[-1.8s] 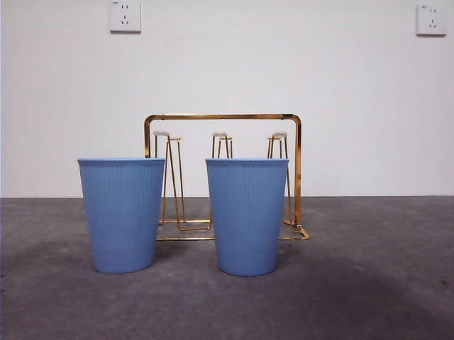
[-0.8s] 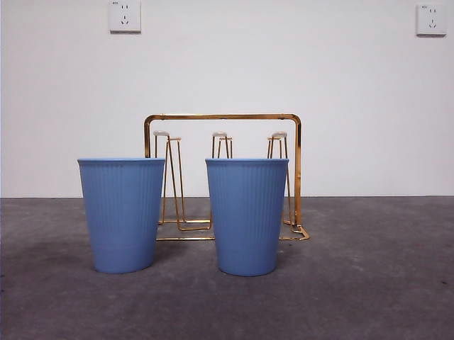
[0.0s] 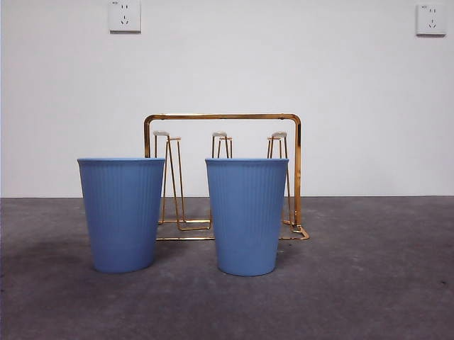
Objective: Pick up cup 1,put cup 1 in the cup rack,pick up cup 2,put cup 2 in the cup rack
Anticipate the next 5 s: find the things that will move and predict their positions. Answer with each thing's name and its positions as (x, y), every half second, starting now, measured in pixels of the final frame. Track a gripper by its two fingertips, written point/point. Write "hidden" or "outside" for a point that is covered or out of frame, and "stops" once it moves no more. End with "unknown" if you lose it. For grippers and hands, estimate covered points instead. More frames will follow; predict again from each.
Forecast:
blue ribbed cup: (247, 214) (247, 214) (251, 208) (265, 186) hidden hidden hidden hidden hidden hidden hidden
right gripper: outside outside (272, 183)/(307, 194) (296, 169)/(304, 171) outside outside outside outside outside outside outside

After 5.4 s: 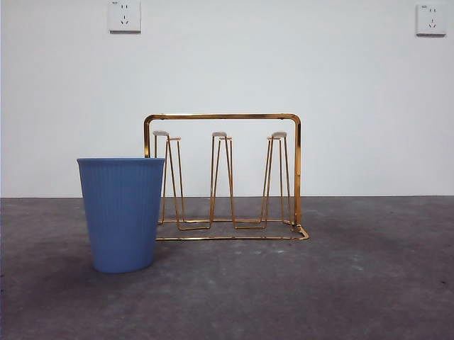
blue ribbed cup: hidden (283, 0) (301, 19) (283, 62) (283, 87) (275, 97) (281, 123) (283, 143) (284, 162) (285, 176) (288, 175)
left gripper: outside outside outside (256, 50)/(307, 40) (258, 75)/(307, 66) (251, 85)/(297, 78) (258, 110)/(303, 104) (260, 130)/(306, 125) (262, 147)/(307, 144) (263, 159)/(309, 156) (265, 169)/(314, 166)

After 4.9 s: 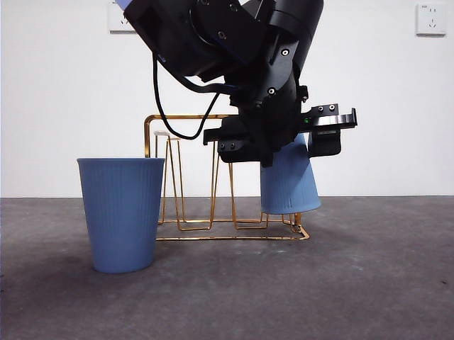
blue ribbed cup: (122, 212) (122, 212) (122, 212) (122, 212) (122, 212) (122, 212) (122, 212) (124, 211) (128, 194) (138, 44) hidden
left gripper: (265, 160)/(310, 156) (264, 191)/(322, 192) (265, 219)/(331, 221) (283, 100)/(367, 72) outside outside outside outside outside outside outside
right gripper: outside outside outside outside outside outside (127, 111)/(193, 146) (132, 172)/(179, 190) (158, 188)/(166, 192) (165, 59)/(172, 64) outside

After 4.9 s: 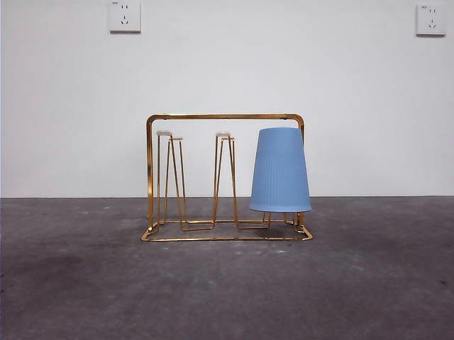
blue ribbed cup: hidden hidden hidden hidden hidden hidden hidden (144, 1) (149, 18) (158, 56) (165, 93)
left gripper: outside outside outside outside outside outside outside outside outside (134, 42)/(191, 40) (144, 83)/(196, 83)

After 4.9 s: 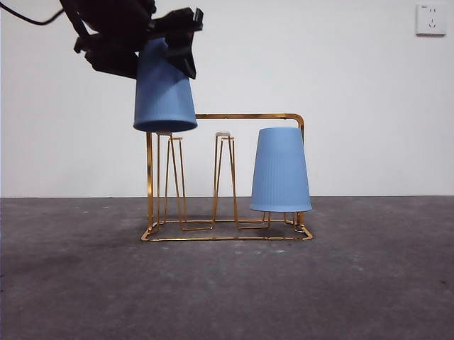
blue ribbed cup: (164, 89) (176, 121) (179, 124) (168, 138) (164, 136) (163, 161) (159, 171) stops
left gripper: (142, 79)/(194, 79) (156, 111)/(206, 111) (159, 113)/(209, 114) (148, 128)/(199, 131) (143, 126)/(195, 129) (142, 149)/(194, 154) (134, 174)/(186, 182) (121, 195)/(182, 197) (74, 154)/(142, 146) outside outside

